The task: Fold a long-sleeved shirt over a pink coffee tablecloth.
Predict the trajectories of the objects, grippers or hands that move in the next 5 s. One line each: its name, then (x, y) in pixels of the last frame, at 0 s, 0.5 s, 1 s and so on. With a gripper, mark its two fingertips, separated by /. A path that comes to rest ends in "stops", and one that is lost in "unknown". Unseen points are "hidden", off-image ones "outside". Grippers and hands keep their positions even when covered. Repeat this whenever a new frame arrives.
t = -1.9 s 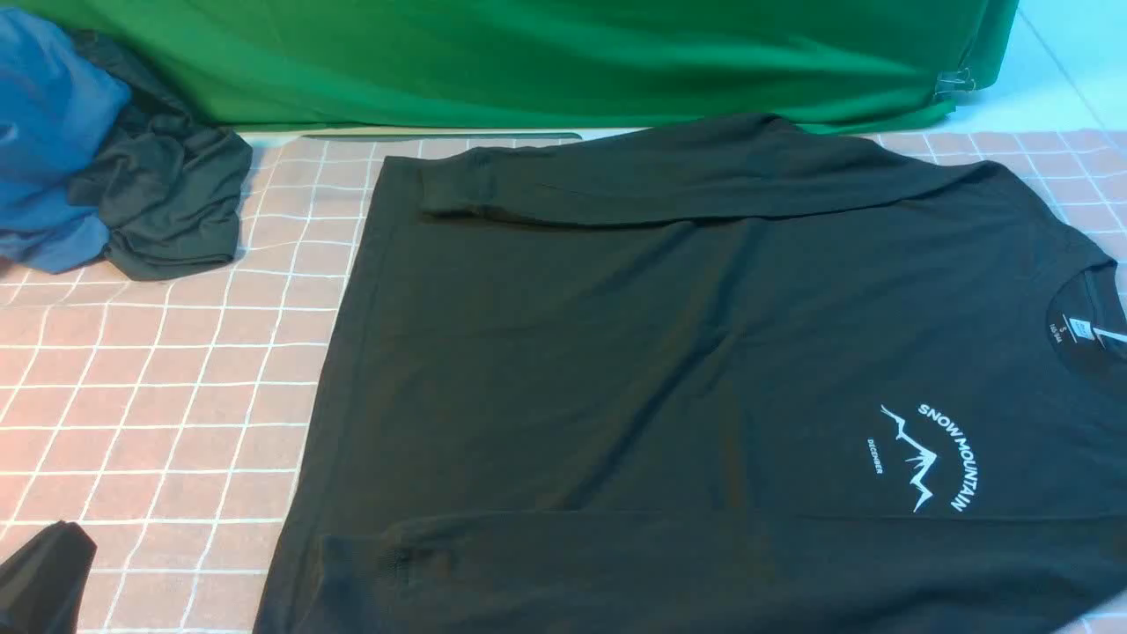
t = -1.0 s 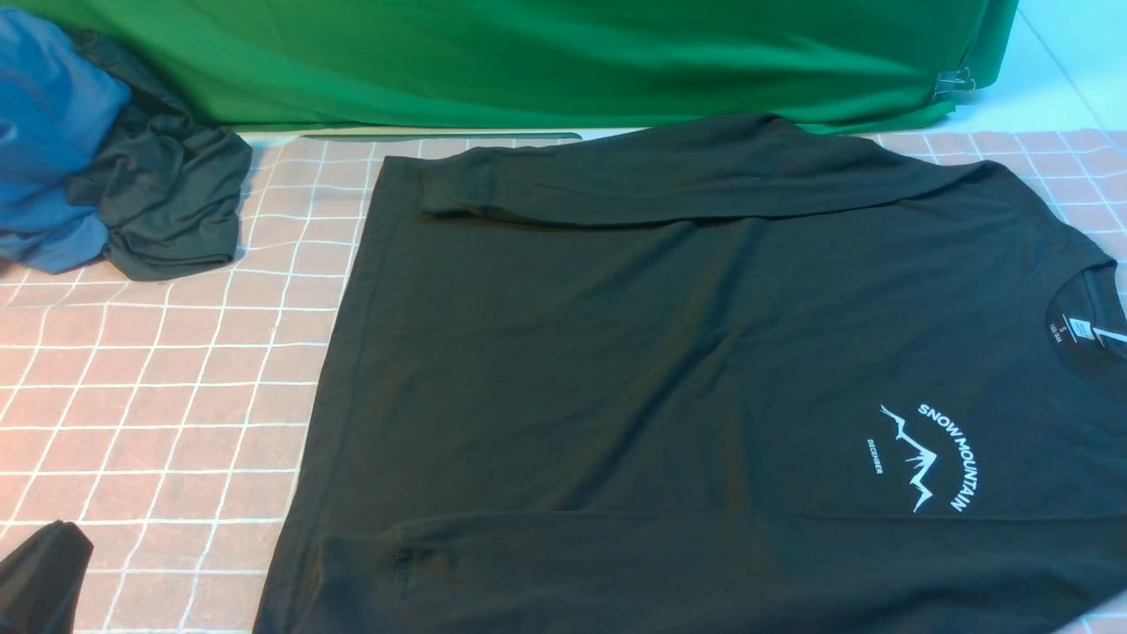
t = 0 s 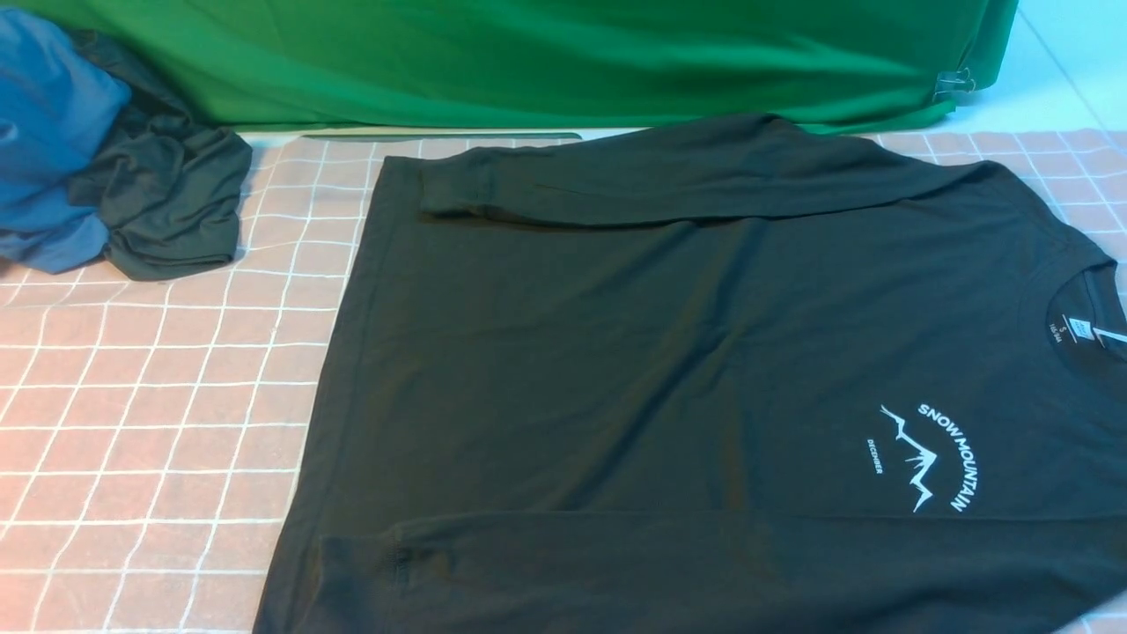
robot's left gripper: outside (195, 382)/(198, 381) (323, 561)/(326, 561) (289, 533)/(361, 532) (333, 529)/(396, 531) (362, 541)/(367, 541) (371, 338)/(375, 339) (398, 281)/(402, 283) (388, 263)/(392, 264) (400, 268)/(404, 269) (371, 232)/(407, 249)
robot's right gripper: outside outside (1093, 450)/(1099, 449) (1094, 442)/(1100, 440) (1095, 431)/(1101, 430) (1095, 430)/(1102, 429) (1095, 428)/(1102, 426) (1096, 418)/(1104, 416) stops

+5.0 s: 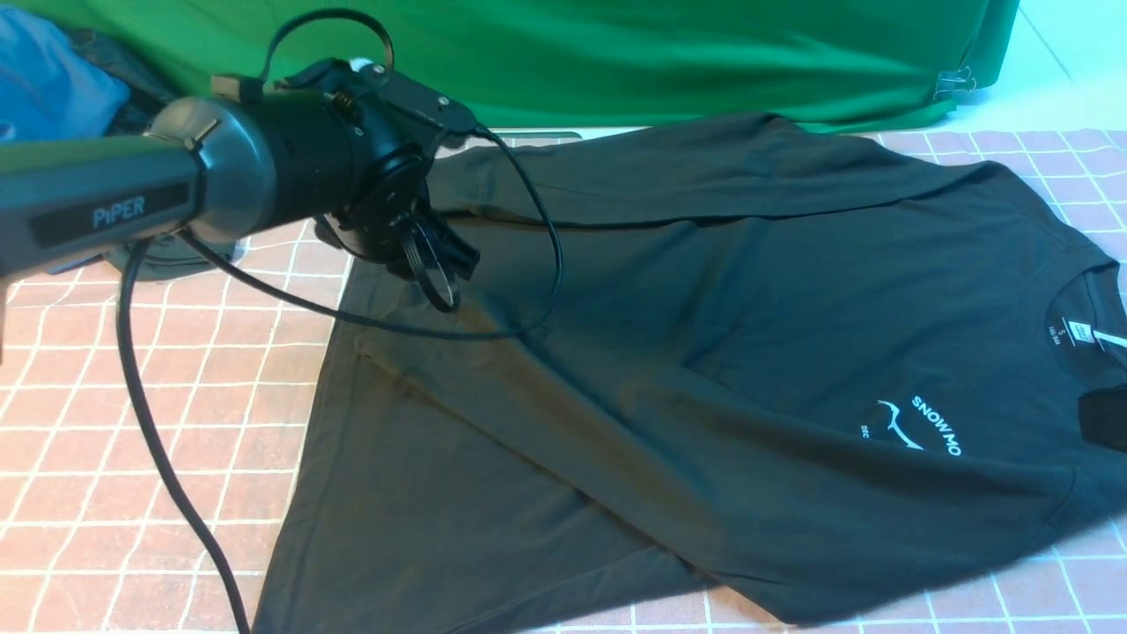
robot's left gripper: (371, 232)/(407, 249) (385, 118)/(387, 117) (401, 184)/(442, 169) (430, 202)/(459, 190) (427, 139)/(432, 137) (444, 180)/(450, 178) (400, 309)/(406, 308) (384, 418)/(391, 417) (315, 424)/(376, 423) (281, 552)/(306, 549) outside

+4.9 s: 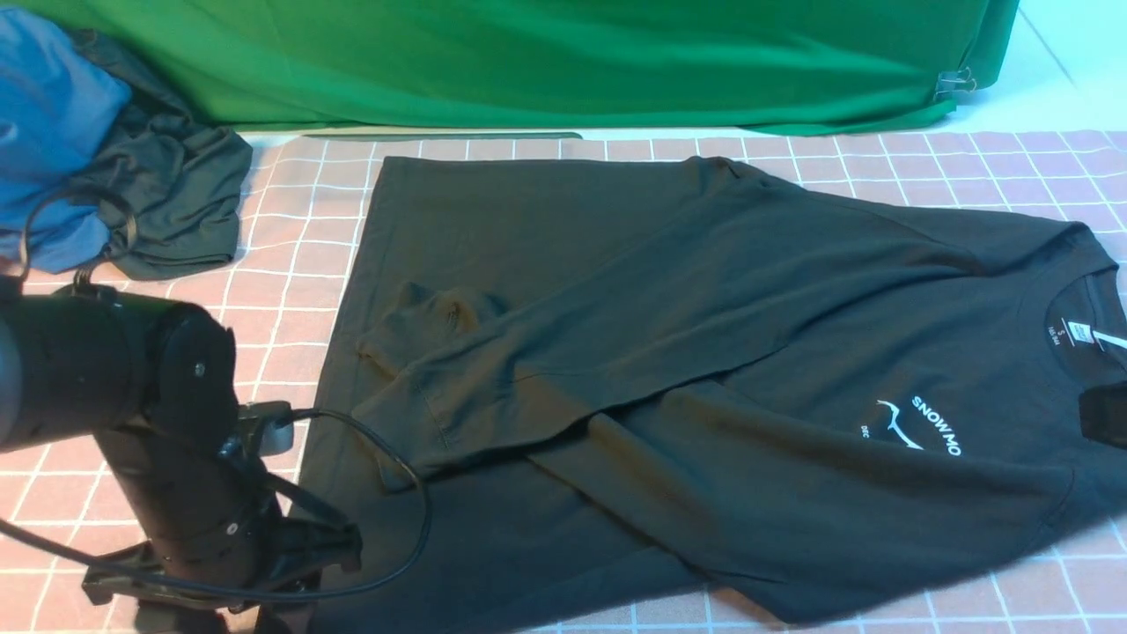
robot's left gripper: outside outside (263, 601)/(270, 601) (208, 579)/(216, 578) (213, 568)/(221, 568) (215, 564)/(223, 563) (213, 568)/(221, 568) (213, 568)/(221, 568) (200, 576)/(208, 576) stops
robot's right gripper: (1095, 410)/(1114, 407) (1096, 409)/(1114, 405) outside (1082, 559)/outside (981, 581)/(1058, 600) (984, 574)/(1007, 577) (987, 531)/(994, 532) (1053, 579)/(1060, 580) (1079, 588)/(1086, 588) (1047, 556)/(1060, 557) (1025, 589)/(1108, 599)

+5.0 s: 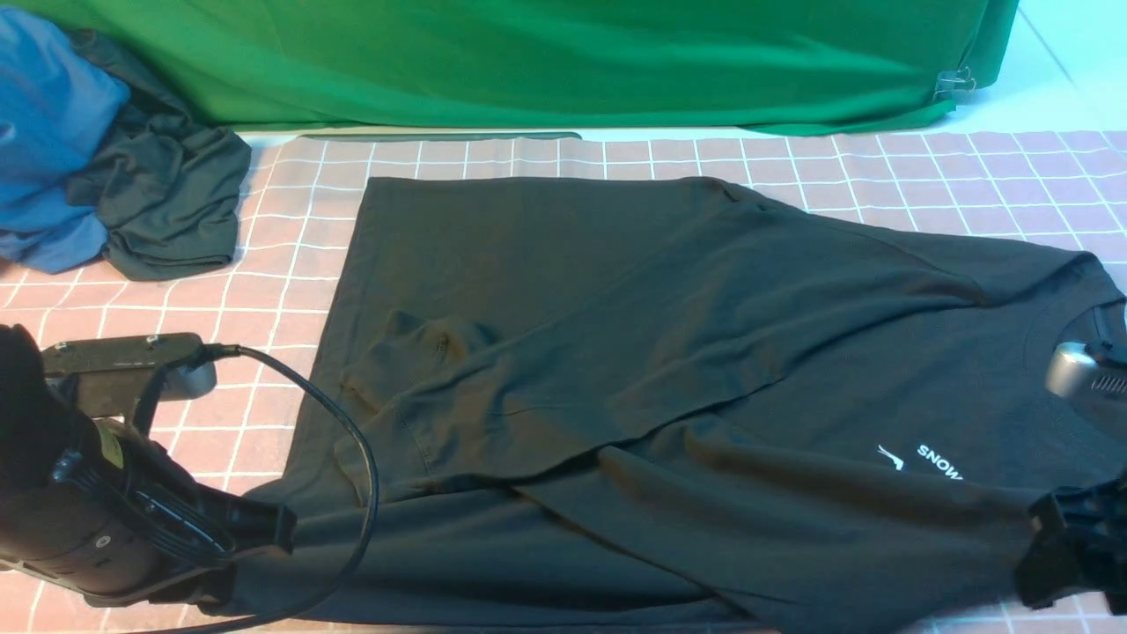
dark long-sleeved shirt: (699, 410) (699, 414) (699, 414) (700, 435) stops
robot's left gripper: (205, 577)/(213, 577) (212, 564)/(220, 564) (211, 572)/(219, 572) (187, 627)/(196, 627) outside outside outside outside outside outside (222, 602)/(230, 600)
robot's right gripper: (1025, 589)/(1108, 599) (888, 610)/(960, 620) (889, 587)/(896, 588) outside outside outside/(1015, 630) outside outside outside outside outside

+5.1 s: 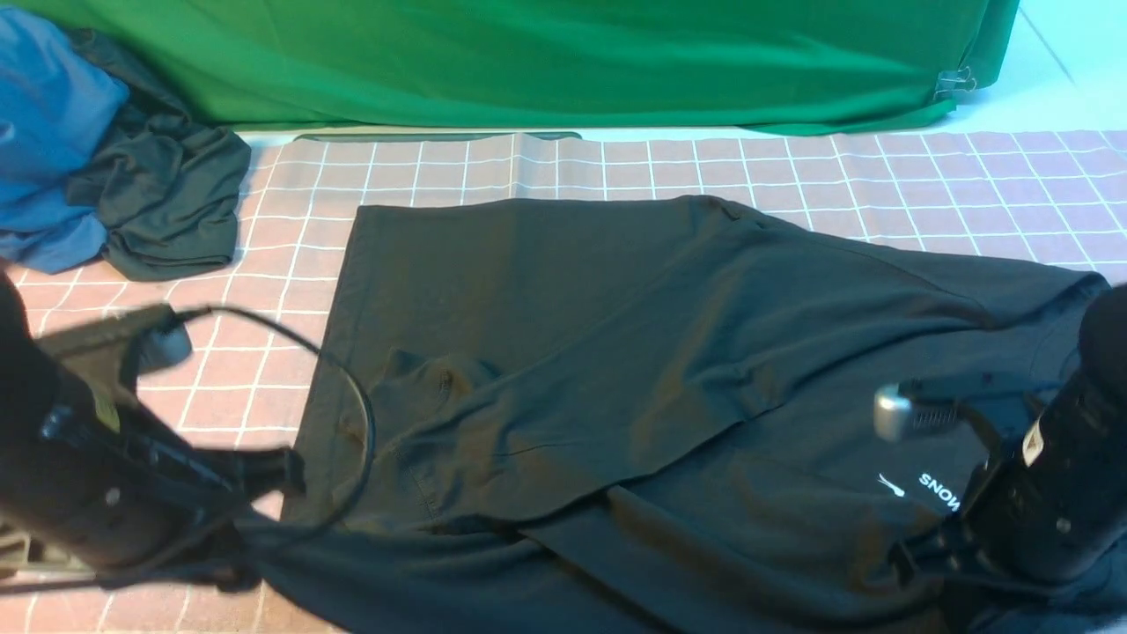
dark long-sleeved shirt: (701, 440) (710, 396) (718, 352) (720, 337) (721, 321) (722, 308) (722, 308) (722, 308) (722, 308) (722, 303) (713, 282)
robot's left gripper: (216, 561)/(225, 558) (265, 425)/(272, 421) (344, 270)/(349, 267) (392, 178)/(397, 175) (366, 213)/(371, 210) (380, 216)/(385, 213) (382, 217)/(387, 215) (393, 227)/(398, 224) (396, 228)/(401, 226) (385, 216)/(391, 213) (371, 172)/(376, 169)
robot's right gripper: (948, 614)/(957, 613) (961, 463)/(969, 462) (930, 329)/(937, 329) (890, 237)/(896, 237) (868, 219)/(874, 219) (853, 177)/(893, 174) (732, 181)/(759, 161) (735, 221)/(760, 196) (739, 234)/(760, 213) (760, 184)/(763, 181) (774, 147)/(777, 145)

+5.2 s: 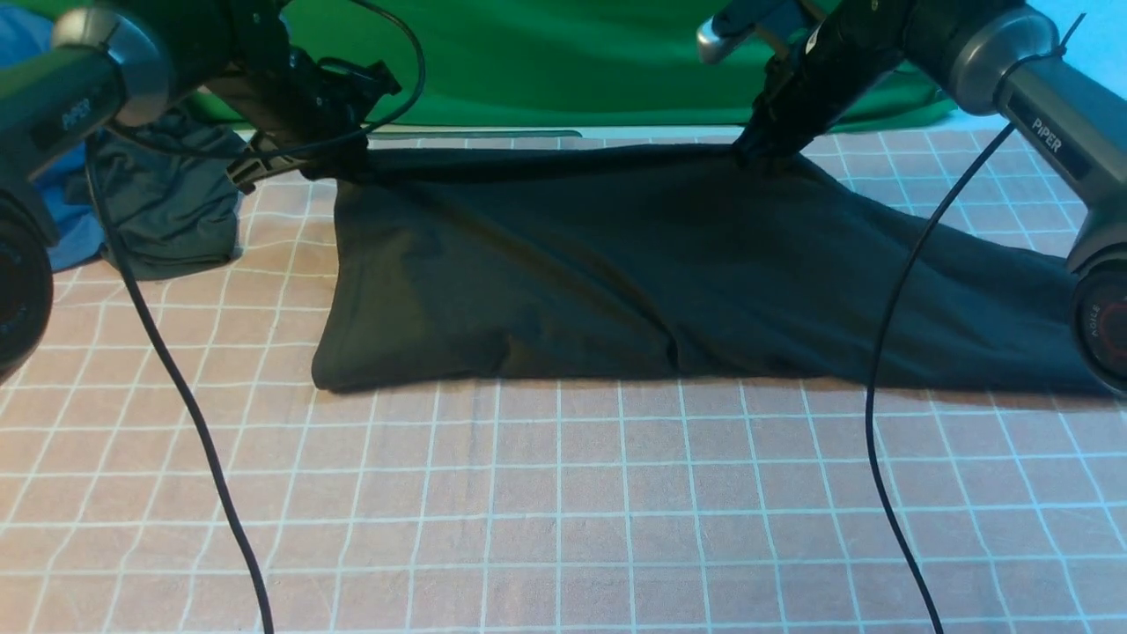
dark long-sleeved shirt: (708, 273) (694, 282) (680, 290) (666, 299) (653, 307) (639, 316) (625, 325) (611, 333) (597, 342) (583, 351) (572, 358)
robot's left gripper: (354, 167)/(358, 164) (369, 164)/(376, 160) (316, 155)/(367, 134) (306, 229)/(308, 228) (296, 335)/(332, 325) (326, 382)/(384, 363) (296, 370)/(303, 368) (114, 472)/(122, 471) (97, 458)/(104, 456) stops
robot's right gripper: (765, 140)/(769, 137) (754, 154)/(758, 152) (759, 158)/(805, 131) (1012, 49)/(1017, 47) (1084, 175)/(1089, 174) (1078, 193)/(1083, 192) (1086, 233)/(1091, 232) (1065, 305)/(1075, 304) (938, 337)/(987, 329) (913, 349)/(937, 344) (940, 282)/(947, 281)

